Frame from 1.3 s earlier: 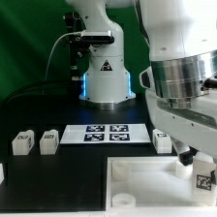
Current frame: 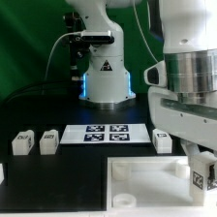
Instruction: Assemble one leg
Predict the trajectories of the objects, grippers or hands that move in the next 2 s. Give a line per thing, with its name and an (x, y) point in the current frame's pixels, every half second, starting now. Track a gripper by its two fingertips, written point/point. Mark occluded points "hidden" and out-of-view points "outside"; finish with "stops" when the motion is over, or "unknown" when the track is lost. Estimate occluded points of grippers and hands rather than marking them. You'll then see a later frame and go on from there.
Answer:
white table leg with marker tags: (204, 179) (201, 179) (196, 178) (194, 179) (194, 179)
white square tabletop with sockets: (163, 183) (159, 179) (157, 179) (155, 182) (155, 182)
gripper: (200, 170)/(215, 176) (210, 170)/(207, 179) (203, 168)/(197, 178) (214, 147)/(205, 166) outside/(215, 148)

